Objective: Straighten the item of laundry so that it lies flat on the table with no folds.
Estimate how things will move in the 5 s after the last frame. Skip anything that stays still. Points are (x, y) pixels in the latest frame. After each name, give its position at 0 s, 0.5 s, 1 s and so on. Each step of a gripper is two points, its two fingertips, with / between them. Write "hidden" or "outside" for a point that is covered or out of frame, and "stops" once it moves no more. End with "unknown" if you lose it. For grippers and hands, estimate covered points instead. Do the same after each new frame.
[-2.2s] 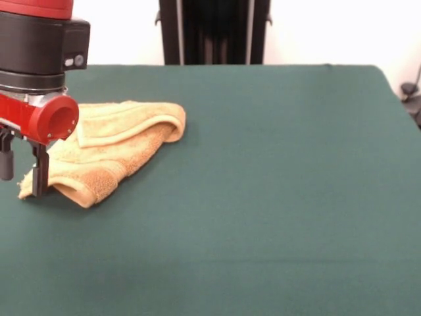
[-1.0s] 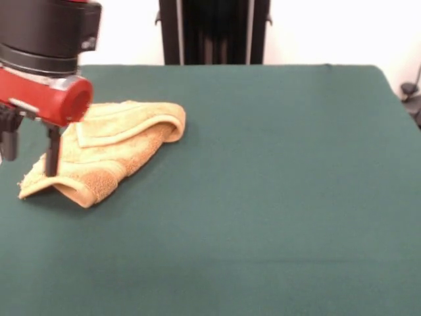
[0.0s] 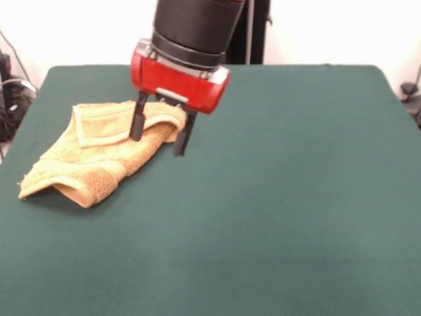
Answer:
gripper: (169, 155)/(138, 143) (172, 122)/(144, 109) (158, 92)/(135, 77) (157, 101)/(136, 84) (150, 134)/(132, 117) (146, 147)/(127, 131) (140, 139)/(121, 123) (150, 133)/(132, 117) (170, 135)/(152, 120) (167, 142)/(150, 128) (165, 141)/(149, 127)

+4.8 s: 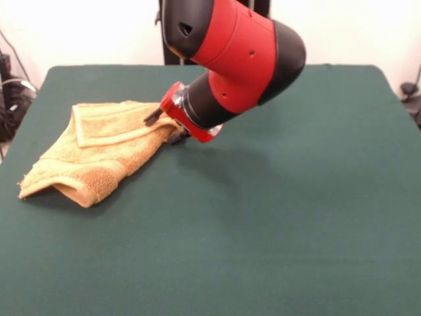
gripper: (165, 141)/(149, 127) (164, 140)/(147, 126) (158, 128)/(142, 114) (155, 113)/(138, 97) (144, 95)/(144, 95) (143, 93)/(142, 91) (150, 101)/(132, 83) (150, 106)/(132, 89) (153, 126)/(135, 112) (154, 137)/(136, 123) (156, 137)/(137, 123)

